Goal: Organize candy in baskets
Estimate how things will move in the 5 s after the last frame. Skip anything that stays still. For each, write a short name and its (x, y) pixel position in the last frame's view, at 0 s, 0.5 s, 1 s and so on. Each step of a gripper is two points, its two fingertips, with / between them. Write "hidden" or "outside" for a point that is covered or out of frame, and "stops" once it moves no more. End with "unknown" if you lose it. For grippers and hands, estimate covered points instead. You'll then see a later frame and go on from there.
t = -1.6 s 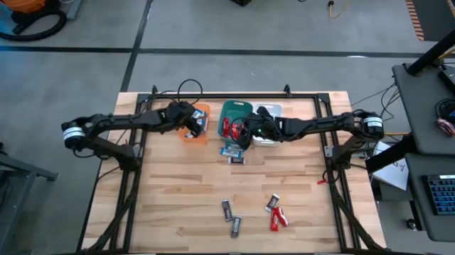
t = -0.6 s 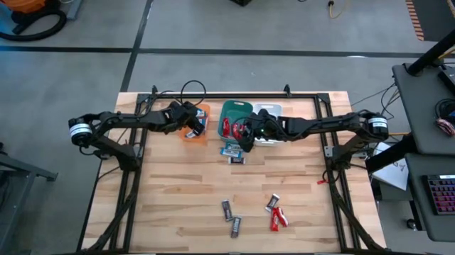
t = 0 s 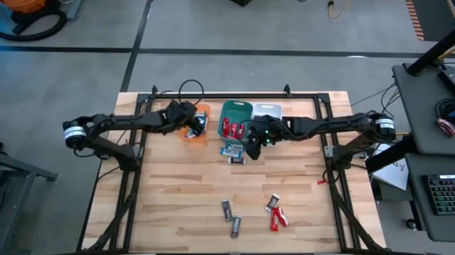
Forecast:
robot's left gripper: (193, 113)/(198, 118) (206, 124)/(210, 131) (210, 135)/(213, 143) stops
robot's right gripper: (243, 144)/(246, 138) (252, 169)/(254, 162) (278, 188)/(274, 181) (275, 202)/(270, 194) (276, 203)/(272, 196) (277, 203)/(272, 196) (274, 200)/(273, 198) (270, 194)/(269, 193) (259, 164)/(258, 163) (266, 122)/(266, 121) (268, 112)/(268, 110)

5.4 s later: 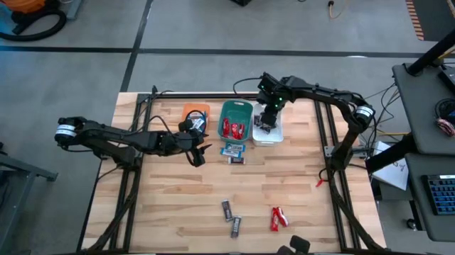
robot's left gripper: (208, 136)/(211, 144) (208, 137)/(211, 144) (208, 137)/(211, 145) (209, 144)/(210, 152) stops
robot's right gripper: (267, 113)/(268, 111) (267, 113)/(269, 108) (269, 110)/(272, 106) (265, 121)/(268, 118) (266, 155)/(269, 150) (278, 190)/(282, 185) (281, 212)/(286, 208) (283, 222)/(287, 219) (279, 225)/(288, 219) (283, 222)/(286, 219) (287, 218)/(288, 218)

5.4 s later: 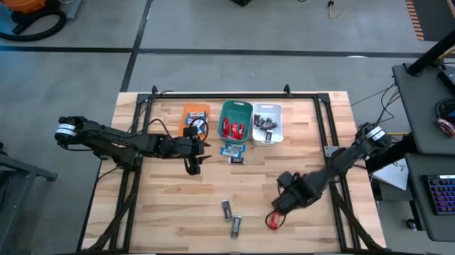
red candy bar: hidden hidden (242, 110) (240, 110) (237, 111) (236, 117) stops
robot's left gripper: (210, 146)/(211, 155) (210, 146)/(211, 155) (210, 146)/(212, 155) (211, 146)/(212, 155) (211, 146)/(212, 154) (211, 145)/(213, 154) (211, 146)/(213, 154) (214, 153)/(215, 162) (216, 154)/(216, 163) (229, 162)/(229, 170) (233, 164)/(234, 172)
robot's right gripper: (291, 198)/(291, 198) (265, 149)/(265, 149) (244, 114)/(245, 114) (247, 109)/(247, 109) (239, 111)/(242, 108) (237, 115)/(240, 111) (238, 136)/(240, 131) (242, 158)/(243, 153) (247, 161)/(248, 157) (251, 159)/(252, 155) (251, 159)/(252, 156)

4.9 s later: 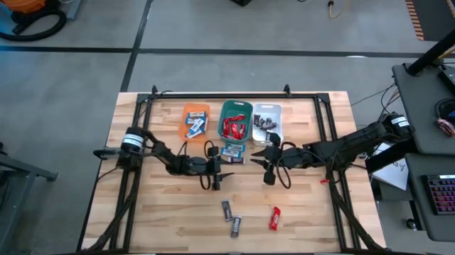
robot's left gripper: (233, 164)/(234, 172) (234, 161)/(235, 169) (234, 156)/(235, 164) (233, 157)/(234, 164) (233, 157)/(234, 164) (232, 160)/(233, 162) (234, 165)/(234, 165) stops
robot's right gripper: (251, 159)/(252, 156) (251, 159)/(252, 156) (251, 160)/(252, 155) (251, 160)/(252, 155) (251, 159)/(252, 156) (251, 159)/(252, 155) (252, 162)/(253, 158) (256, 164)/(257, 160) (250, 171)/(251, 164) (242, 172)/(244, 163) (242, 171)/(243, 165)

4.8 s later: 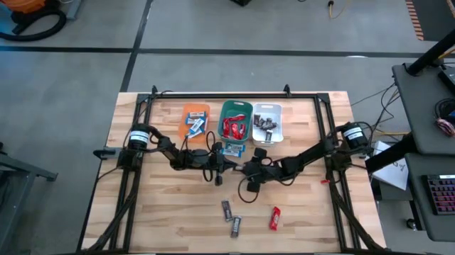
dark brown candy bar: (241, 167) (241, 168) (241, 169) (245, 161) (250, 150) (261, 128) (265, 119) (264, 122) stops
robot's left gripper: (237, 165)/(237, 165) (237, 165)/(237, 165) (234, 161)/(234, 161) (221, 160)/(221, 160) (219, 160)/(219, 160) (219, 160)/(219, 160) (219, 160)/(219, 160) (219, 160)/(219, 160) (219, 162)/(219, 162) (223, 156)/(224, 160) (223, 154)/(224, 159)
robot's right gripper: (242, 171)/(244, 164) (243, 170)/(243, 167) (243, 170)/(243, 170) (243, 167)/(243, 167) (250, 147)/(250, 147) (266, 124)/(266, 124) (269, 121)/(269, 121) (269, 122)/(271, 120) stops

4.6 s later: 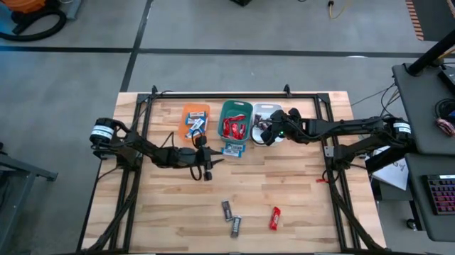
blue and white candy bar: (231, 153) (231, 153) (231, 153) (231, 153) (232, 155) (233, 159) (234, 169) (235, 178) stops
robot's left gripper: (223, 154)/(224, 158) (224, 155)/(225, 159) (227, 154)/(228, 158) (229, 152)/(230, 156) (229, 153)/(229, 153) (229, 156)/(229, 156) (231, 173)/(231, 173) (233, 172)/(232, 179) (234, 172)/(232, 181) (233, 176)/(232, 179) (233, 175)/(232, 178)

